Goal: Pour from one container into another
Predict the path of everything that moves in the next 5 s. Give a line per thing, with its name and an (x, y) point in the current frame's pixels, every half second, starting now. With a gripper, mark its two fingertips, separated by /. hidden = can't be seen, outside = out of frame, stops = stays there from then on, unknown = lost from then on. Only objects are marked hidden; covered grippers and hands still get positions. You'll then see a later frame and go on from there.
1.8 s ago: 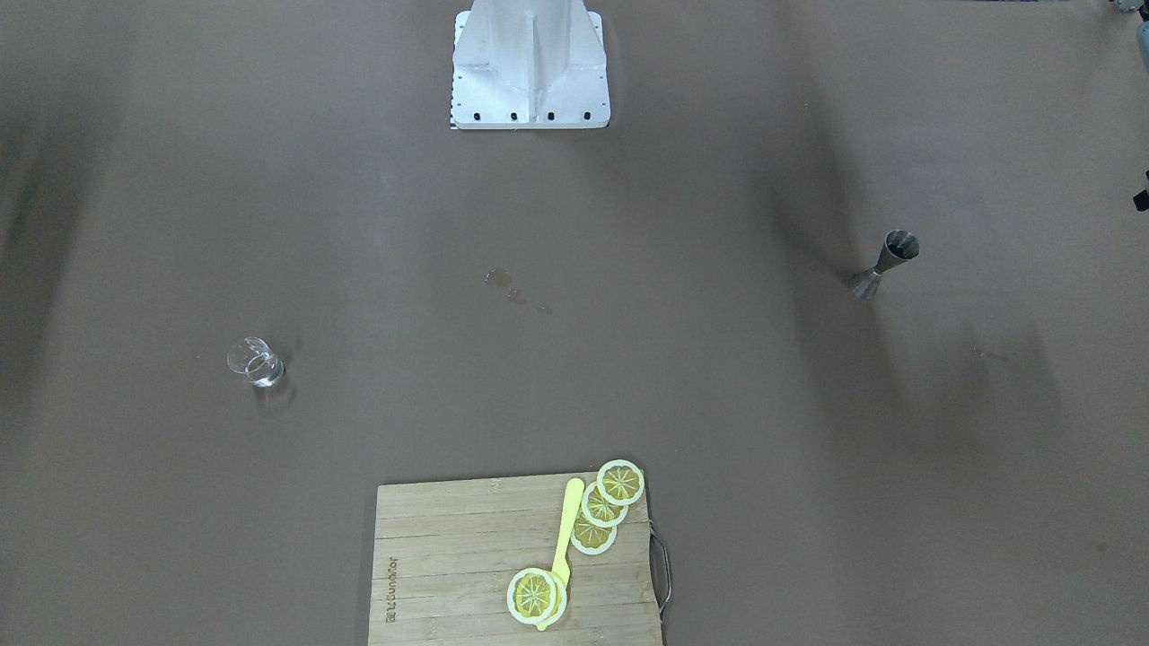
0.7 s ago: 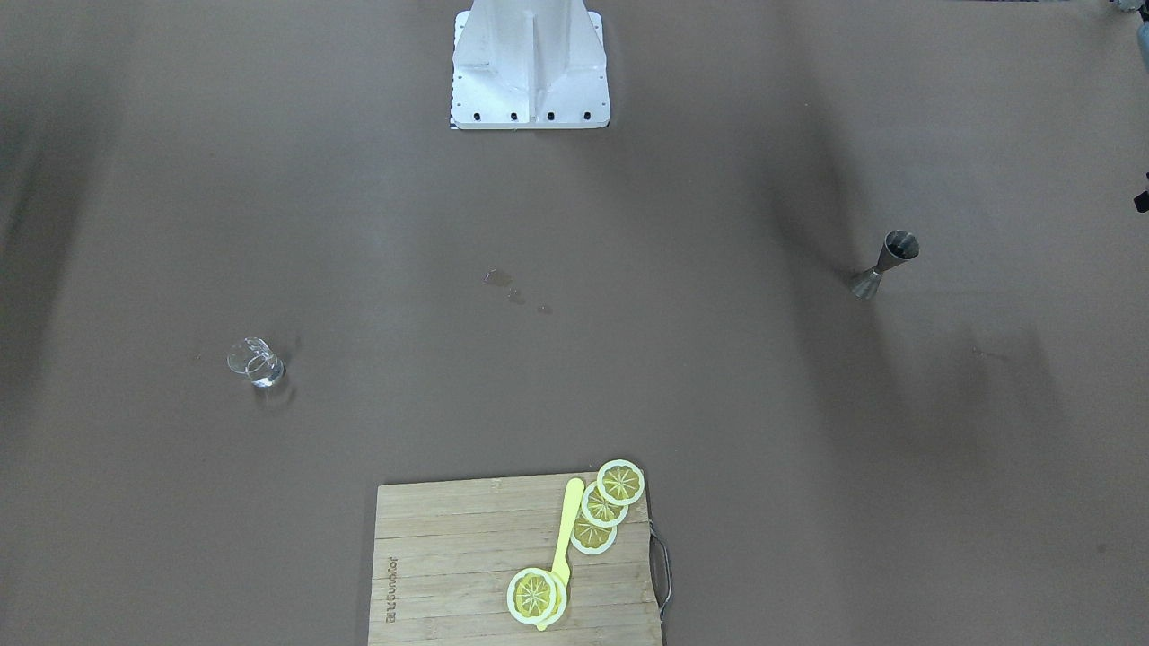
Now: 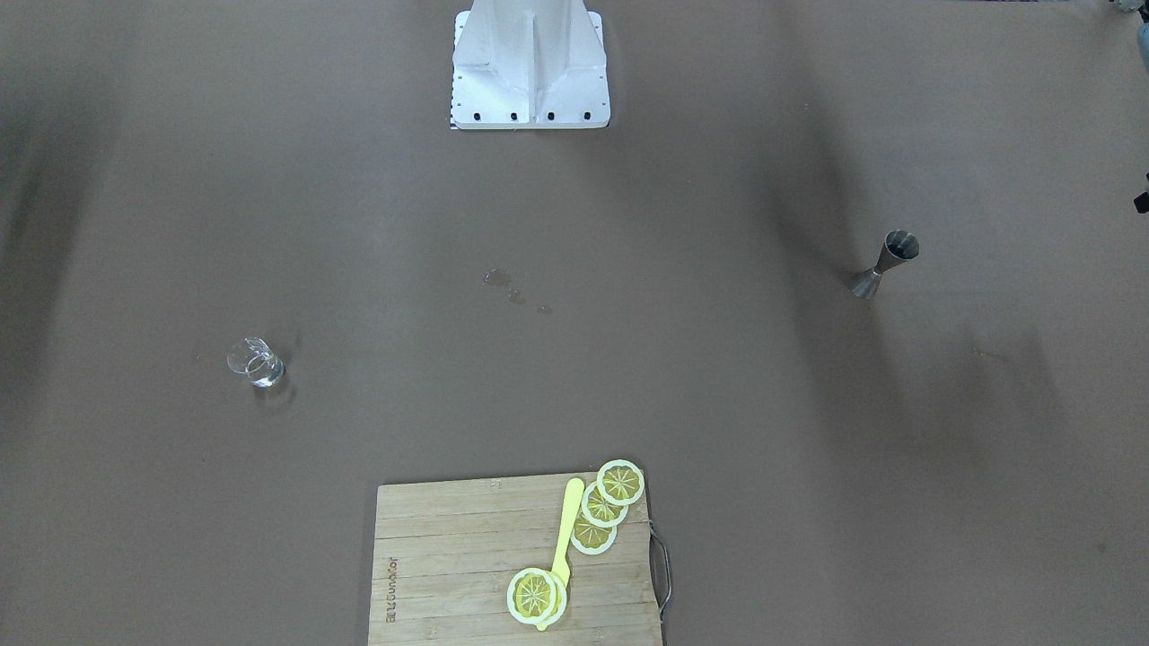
robot's left gripper: outside/(1139, 207) outside/(1139, 208) outside/(1139, 208) outside/(1140, 210) outside/(1147, 222) outside/(1136, 222) (1102, 181)/(1062, 205) (985, 153)/(945, 178) (951, 163)/(906, 182) (898, 145)/(857, 162) (868, 133)/(823, 147)
robot's right gripper: outside outside outside outside (9, 330)/outside (59, 334)/outside (97, 335)/(23, 386) (125, 336)/(60, 392) (144, 322)/(93, 380) (151, 326)/(103, 387) (159, 325)/(115, 388)

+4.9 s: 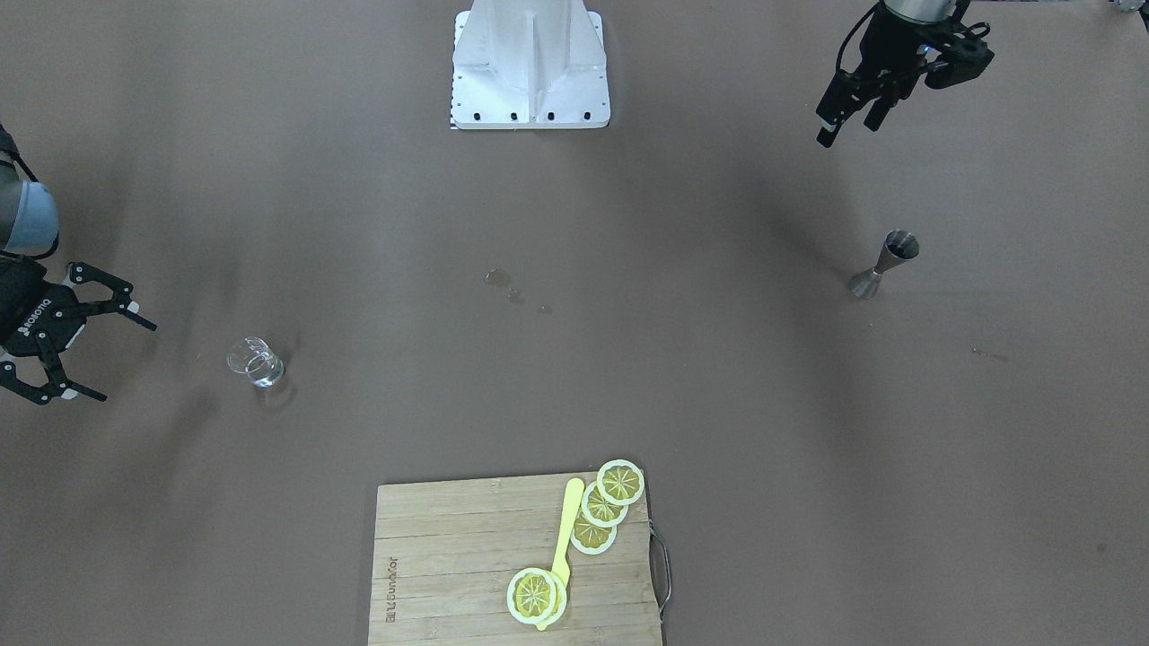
robot's left gripper: (869, 131)/(825, 146) (881, 153)/(832, 167) (899, 190)/(847, 203) (889, 211)/(837, 220) (887, 223)/(833, 231) (896, 235)/(842, 244) (900, 243)/(845, 252) (914, 250)/(860, 261) (913, 255)/(860, 266) (902, 268)/(854, 278) (912, 272)/(864, 283)
robot's right gripper: (156, 331)/(110, 393) (174, 294)/(138, 358) (184, 288)/(151, 351) (199, 298)/(164, 356) (232, 306)/(198, 359) (238, 314)/(203, 366) (246, 320)/(212, 371) (261, 331)/(229, 383) (267, 340)/(235, 391) (273, 344)/(241, 395) (279, 345)/(247, 396)

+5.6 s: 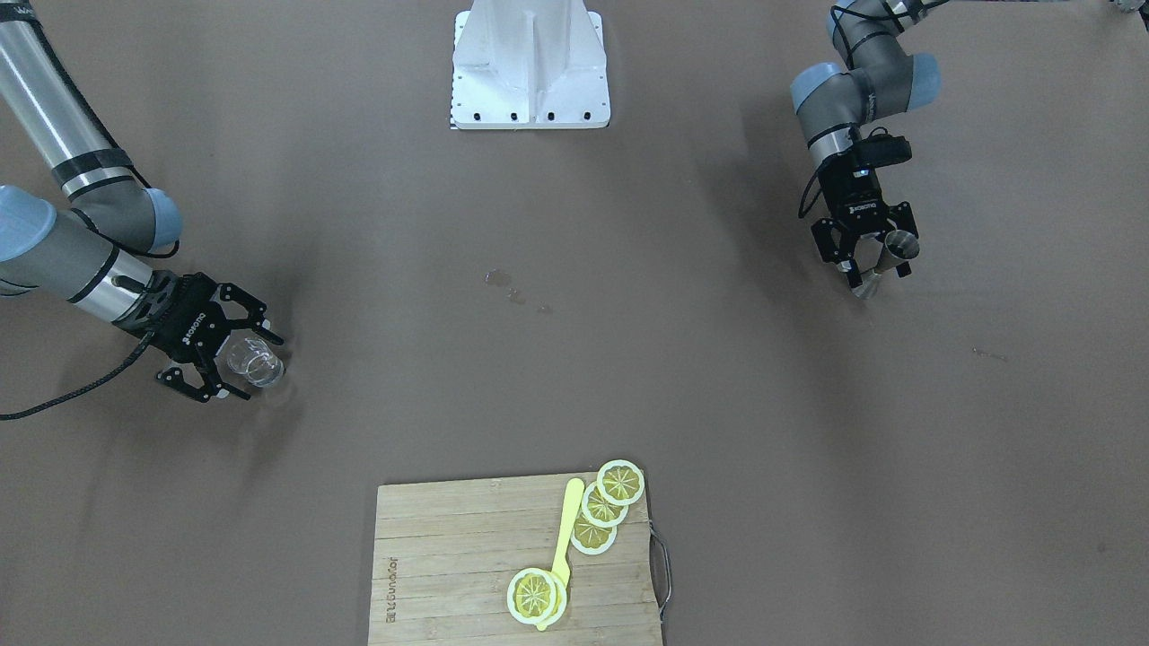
small clear glass cup: (257, 362) (256, 362) (255, 362) (255, 362) (255, 362) (256, 361) (258, 359) (261, 356) (260, 342) (257, 324) (288, 305)
steel double jigger: (885, 264) (885, 264) (885, 264) (886, 262) (882, 258) (869, 253) (834, 257) (764, 275) (695, 275) (627, 269) (592, 262)
robot's left gripper: (899, 280)/(857, 289) (899, 283)/(864, 291) (902, 283)/(871, 290) (899, 285)/(881, 289) (901, 281)/(888, 284) (896, 277)/(882, 279) (860, 284)/(845, 286) (787, 314)/(771, 314) (685, 318)/(669, 314) (616, 308)/(600, 301) (595, 299)/(581, 291)
robot's right gripper: (280, 347)/(249, 395) (280, 351)/(253, 393) (279, 353)/(255, 392) (279, 355)/(257, 390) (280, 356)/(260, 388) (280, 357)/(261, 387) (281, 356)/(262, 386) (285, 353)/(267, 383) (282, 345)/(263, 377) (284, 320)/(268, 354) (300, 298)/(288, 334)

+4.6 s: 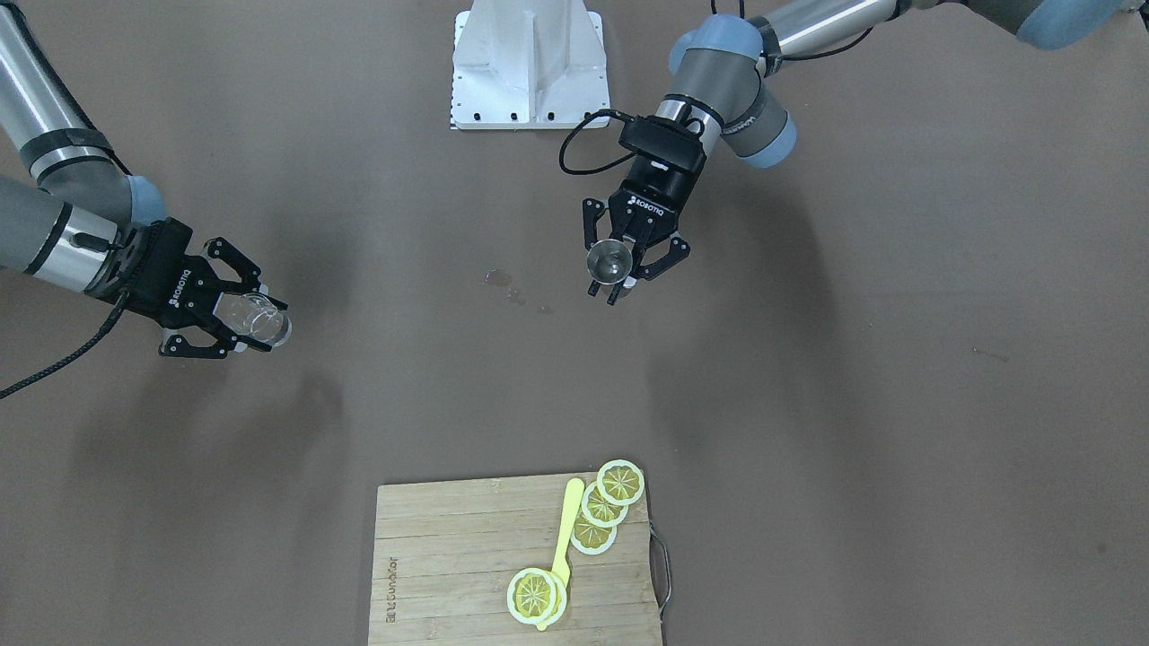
small clear glass cup: (257, 319) (297, 300) (338, 281) (370, 261) (372, 242) (374, 233) (377, 226) (390, 223) (402, 220) (416, 216) (431, 210)
steel double jigger: (610, 267) (587, 260) (563, 253) (544, 249) (542, 255) (537, 252) (532, 248) (526, 241) (520, 233) stops
robot's left gripper: (610, 306)/(595, 299) (588, 296)/(574, 287) (554, 278)/(543, 268) (537, 285)/(526, 274) (533, 293)/(523, 283) (527, 290)/(516, 279) (517, 277)/(507, 266) (508, 263)/(498, 252) stops
robot's right gripper: (287, 313)/(272, 348) (310, 297)/(297, 332) (373, 281)/(356, 314) (394, 261)/(381, 296) (392, 237)/(381, 273) (387, 234)/(377, 269) (397, 234)/(391, 269) (401, 235)/(400, 269) (404, 232)/(407, 265) (423, 217)/(429, 249) (431, 213)/(437, 246)

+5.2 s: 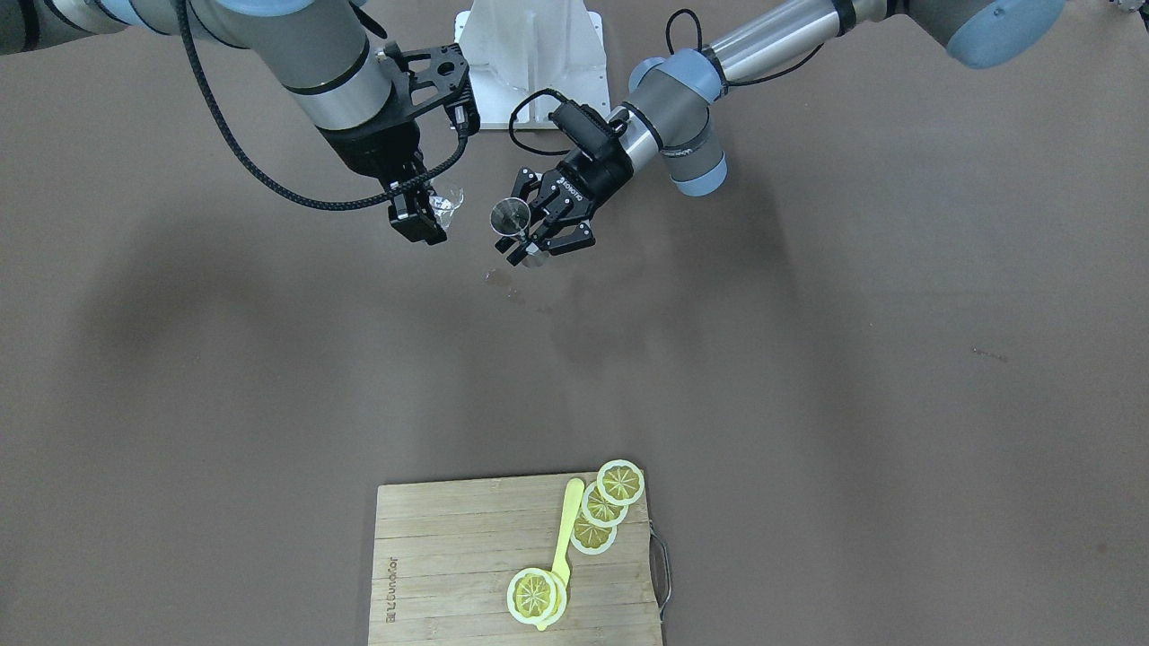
small clear glass cup: (436, 208) (443, 205) (451, 201) (457, 201) (462, 205) (463, 211) (462, 217) (462, 221) stops
robot's right gripper: (435, 212)/(441, 244) (440, 208)/(446, 239) (443, 207)/(450, 238) (449, 206)/(456, 238) (456, 208)/(462, 239) (452, 211)/(457, 243) (459, 217)/(464, 248) stops

